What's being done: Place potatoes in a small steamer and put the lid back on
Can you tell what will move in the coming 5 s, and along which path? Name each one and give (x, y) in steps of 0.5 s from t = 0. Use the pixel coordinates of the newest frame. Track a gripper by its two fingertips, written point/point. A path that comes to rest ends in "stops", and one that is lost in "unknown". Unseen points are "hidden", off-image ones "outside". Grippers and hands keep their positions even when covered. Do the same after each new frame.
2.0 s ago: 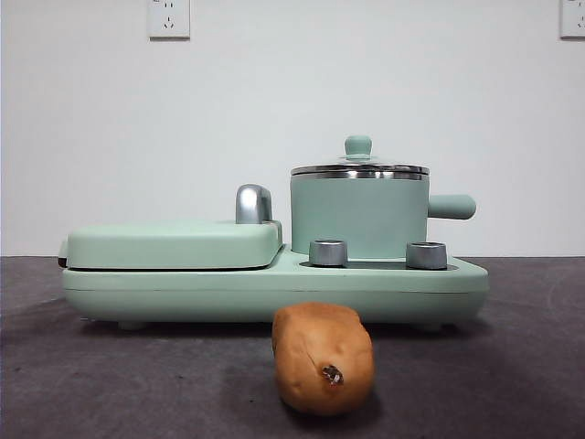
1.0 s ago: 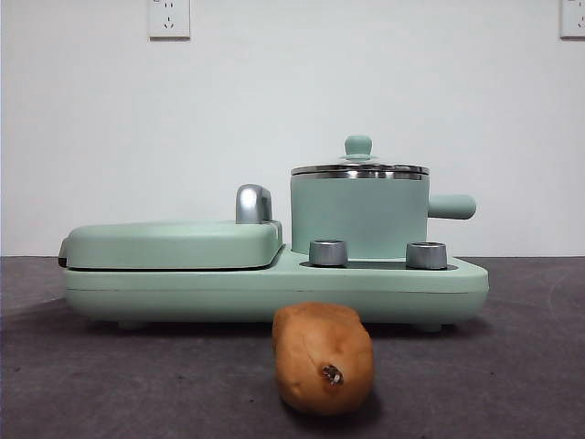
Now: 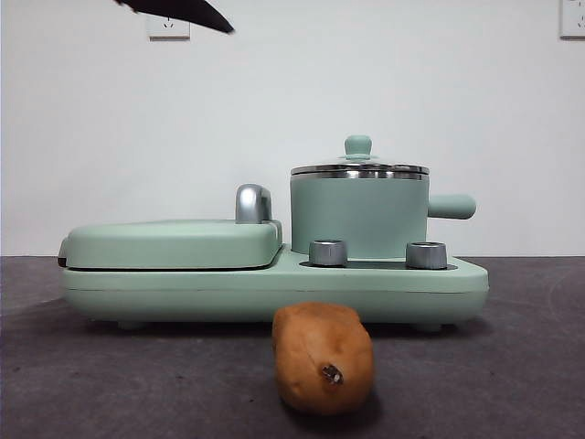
glass lid with green knob: (360, 162) (360, 162) (360, 162) (360, 162) (360, 162) (360, 161) (364, 132) (291, 114) (201, 95) (163, 86) (162, 86)
orange-brown potato: (323, 359) (323, 359) (323, 359) (323, 359) (323, 359) (323, 359) (323, 359) (323, 359) (323, 359) (328, 359) (323, 224)
left gripper: (233, 32)/(285, 0) (298, 95)/(351, 69) (337, 148)/(389, 132) (338, 152)/(391, 139) (339, 155)/(393, 144) (347, 151)/(373, 148) (350, 118)/(376, 115) (279, 96)/(305, 95) (190, 74)/(217, 76) (152, 65)/(179, 68) (151, 66)/(178, 69)
right gripper: outside outside outside outside outside outside outside (526, 70)/(583, 123) (355, 192)/(451, 225) (276, 328)/(374, 322) (284, 240)/(356, 219)

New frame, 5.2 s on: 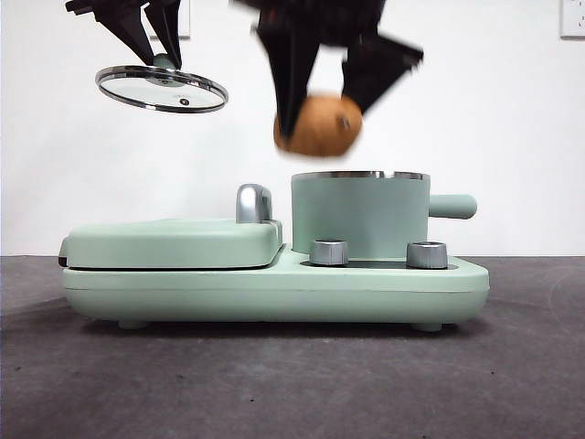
glass lid with green knob: (162, 86) (162, 86) (163, 86) (207, 80) (268, 72) (345, 78) (362, 144) (359, 150) (358, 155) stops
orange-brown potato: (317, 125) (352, 147) hidden hidden hidden hidden hidden hidden hidden hidden hidden
left gripper: (151, 66)/(178, 69) (151, 66)/(178, 69) (152, 66)/(180, 69) (194, 57)/(224, 60) (253, 47)/(284, 49) (329, 56)/(360, 54) (351, 130)/(378, 126) (347, 135)/(373, 132) (346, 143)/(372, 140) (346, 150)/(372, 148) (346, 150)/(372, 148)
right gripper: (286, 139)/(347, 122) (330, 154)/(375, 142) (335, 196)/(385, 189) outside outside outside outside outside outside outside outside

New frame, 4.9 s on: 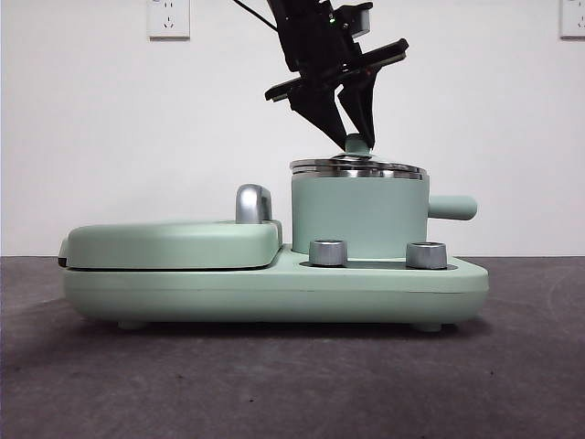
left gripper: (346, 150)/(372, 148) (346, 150)/(373, 146) (348, 149)/(375, 145) (348, 150)/(375, 146) (334, 143)/(369, 135) (288, 113)/(351, 92) outside outside outside outside outside

